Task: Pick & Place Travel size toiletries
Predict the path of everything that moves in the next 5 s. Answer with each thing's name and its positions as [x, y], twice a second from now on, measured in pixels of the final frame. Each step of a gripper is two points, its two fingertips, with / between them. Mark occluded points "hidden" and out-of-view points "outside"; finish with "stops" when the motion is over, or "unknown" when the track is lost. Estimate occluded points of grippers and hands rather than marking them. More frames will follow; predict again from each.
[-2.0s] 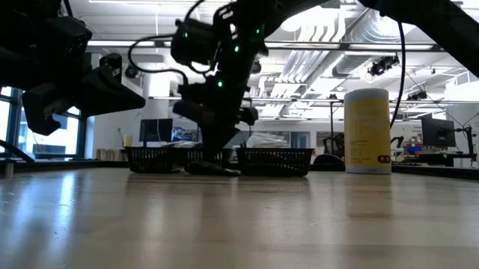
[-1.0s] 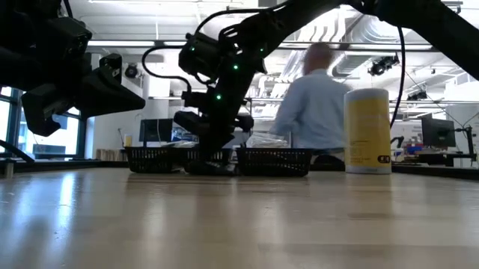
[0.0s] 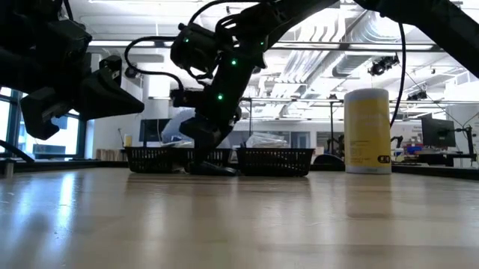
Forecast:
robot's left gripper: [142, 108]/[142, 108] [140, 113]/[140, 113] [140, 113]/[140, 113] [140, 113]/[140, 113] [139, 116]/[139, 116] stops
robot's right gripper: [196, 163]/[199, 160] [192, 165]/[200, 159] [195, 170]/[202, 168] [198, 176]/[202, 171] [196, 142]/[202, 139] [199, 151]/[205, 151] [203, 166]/[209, 164] [192, 163]/[198, 166] [189, 166]/[198, 165] [176, 157]/[187, 158] [170, 158]/[182, 159]

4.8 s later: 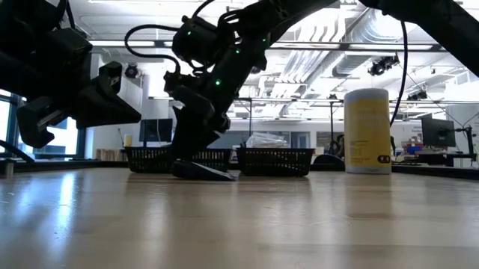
dark travel-size toiletry tube: [203, 170] [203, 171] [203, 171] [203, 171] [207, 163] [229, 131] [261, 128] hidden hidden hidden hidden
robot's right gripper: [170, 158]/[182, 160] [174, 167]/[187, 169] [170, 167]/[181, 169] [173, 168]/[180, 169] [176, 166]/[181, 167] [209, 124]/[212, 124] [244, 130]/[248, 129] [243, 126]/[249, 124] [222, 126]/[222, 126] [227, 112]/[227, 112] [290, 67]/[290, 67]

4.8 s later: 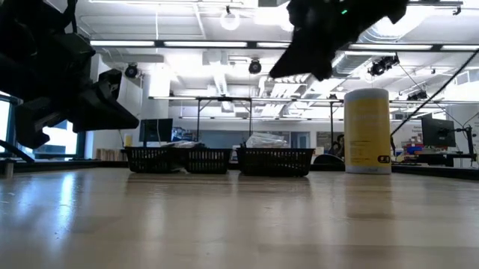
robot's left gripper: [137, 124]/[137, 124] [137, 124]/[137, 124] [137, 125]/[137, 125] [137, 125]/[137, 125] [138, 125]/[138, 125] [138, 125]/[138, 125] [140, 120]/[140, 120] [129, 104]/[129, 104] [94, 91]/[94, 91] [79, 70]/[79, 70] [64, 39]/[64, 39]
robot's right gripper: [266, 80]/[266, 80] [319, 50]/[319, 50] [352, 30]/[352, 30] [374, 12]/[374, 12] outside [390, 19]/[390, 19] [382, 62]/[382, 62] [384, 69]/[384, 69] stops

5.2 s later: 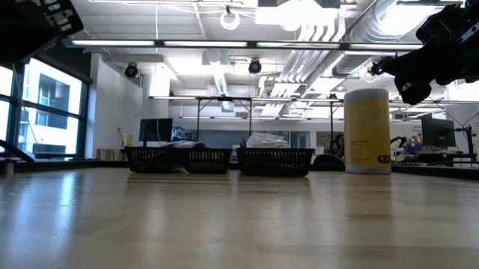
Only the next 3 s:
robot's left gripper: [52, 36]/[52, 36] [60, 44]/[60, 44] stops

